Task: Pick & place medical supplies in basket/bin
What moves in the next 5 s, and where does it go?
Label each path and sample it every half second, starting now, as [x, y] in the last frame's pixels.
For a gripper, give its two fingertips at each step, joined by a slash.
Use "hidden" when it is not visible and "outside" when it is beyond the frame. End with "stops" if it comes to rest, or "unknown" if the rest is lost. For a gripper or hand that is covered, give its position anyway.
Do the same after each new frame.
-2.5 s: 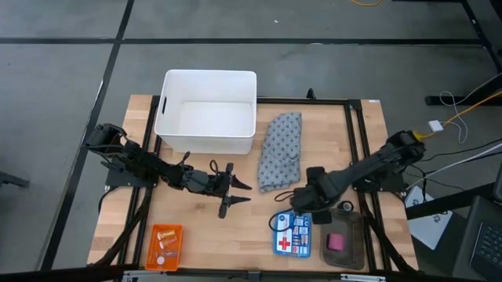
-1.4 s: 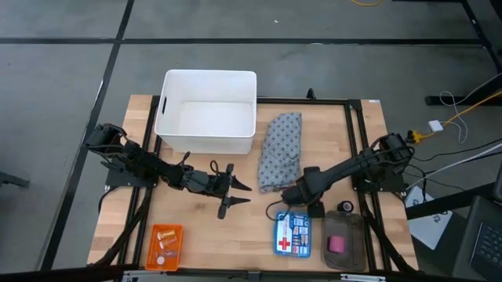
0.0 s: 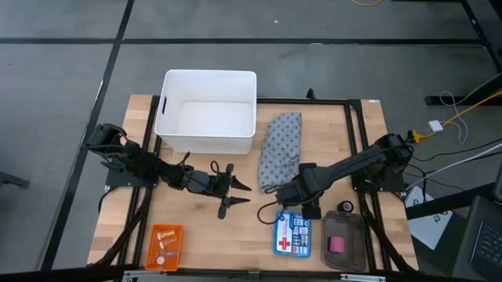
robot's right gripper: [310, 198]/[309, 189] [328, 224]/[328, 214] [347, 236]/[348, 226] [348, 234]/[353, 217] [342, 238]/[345, 219] [326, 213]/[328, 197] [326, 183]/[328, 172] [355, 183]/[359, 175] [354, 196]/[357, 184] [343, 208]/[346, 195] [347, 205]/[350, 192]

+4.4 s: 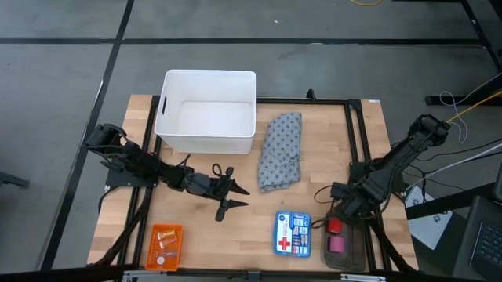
robot's right gripper: [346, 207]/[349, 194] [347, 204]/[351, 192] [347, 204]/[350, 194] [350, 200]/[350, 200] [348, 198]/[348, 197] [335, 187]/[335, 185] [331, 216]/[331, 215] [348, 226]/[348, 225] [351, 230]/[353, 224] [340, 237]/[341, 227] [309, 211]/[311, 201]

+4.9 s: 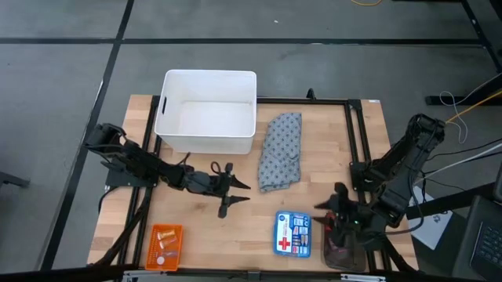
robot's left gripper: [251, 190]/[250, 200] [244, 192]/[243, 202] [238, 196]/[237, 206] stops
robot's right gripper: [312, 217]/[314, 207] [300, 182]/[304, 174] [307, 160]/[316, 153] [298, 168]/[308, 161] [297, 169]/[306, 163] [297, 166]/[305, 159] [295, 166]/[304, 160] [295, 165]/[308, 158] [293, 165]/[307, 158] [281, 163]/[293, 158] [278, 157]/[290, 155]

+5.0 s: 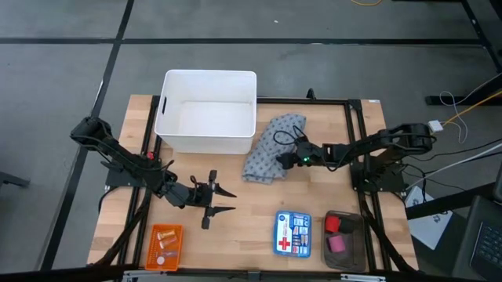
blue-grey patterned hospital gown: [275, 149] [274, 147] [272, 147] [270, 146] [269, 147] [271, 148] [280, 143] [288, 128] [274, 116] [238, 110] [210, 102]
robot's left gripper: [236, 199]/[235, 209] [236, 199]/[235, 209] [236, 199]/[235, 209] [236, 199]/[235, 209] [236, 200]/[235, 209] [236, 200]/[235, 209] [236, 201]/[235, 210] [236, 203]/[234, 213] [217, 206]/[218, 217] [197, 190]/[202, 200] [197, 192]/[201, 202]
robot's right gripper: [278, 157]/[290, 155] [277, 153]/[290, 151] [274, 151]/[286, 150] [266, 148]/[275, 147] [269, 151]/[270, 151] [268, 150]/[269, 150] [281, 145]/[281, 145] [289, 131]/[290, 131] [277, 124]/[277, 123] [240, 118]/[240, 117] [209, 110]/[210, 109]

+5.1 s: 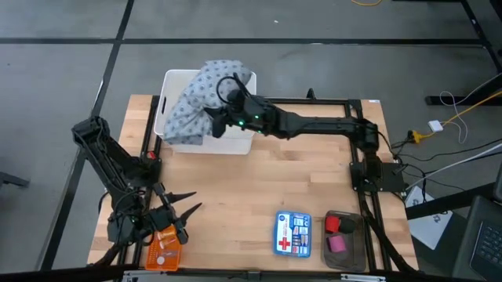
blue-grey patterned hospital gown: [205, 101] [208, 96] [212, 90] [212, 89] [207, 93] [202, 97] [201, 109] [211, 116] stops
robot's left gripper: [196, 193]/[201, 202] [198, 195]/[202, 205] [201, 191]/[205, 200] [201, 190]/[206, 199] [202, 190]/[206, 200] [202, 190]/[206, 200] [202, 190]/[206, 200] [201, 190]/[206, 200] [203, 197]/[207, 207] [202, 202]/[205, 213] [195, 215]/[195, 215]
robot's right gripper: [206, 107]/[206, 106] [206, 94]/[207, 94] [211, 91]/[212, 91] [208, 89]/[209, 89] [207, 94]/[208, 94] [199, 99]/[203, 97] [191, 101]/[204, 93] [191, 102]/[204, 94] [182, 139]/[185, 123] [198, 167]/[197, 166] [216, 210]/[215, 210]

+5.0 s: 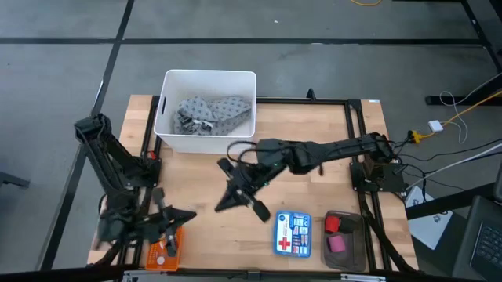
robot's left gripper: [195, 215]/[195, 215] [164, 233]/[164, 233] [150, 268]/[150, 268] [202, 229]/[201, 229] [195, 186]/[195, 187] [190, 172]/[190, 172] [192, 162]/[192, 162] [191, 185]/[191, 186] [192, 185]/[192, 185] [195, 185]/[195, 185] [198, 181]/[198, 181]
robot's right gripper: [216, 210]/[215, 210] [240, 252]/[240, 251] [259, 270]/[258, 269] [276, 244]/[276, 244] [307, 206]/[307, 205] [327, 194]/[327, 193] [330, 190]/[330, 189] [333, 190]/[333, 190] [327, 193]/[326, 193] [325, 194]/[325, 193] [326, 190]/[326, 189]

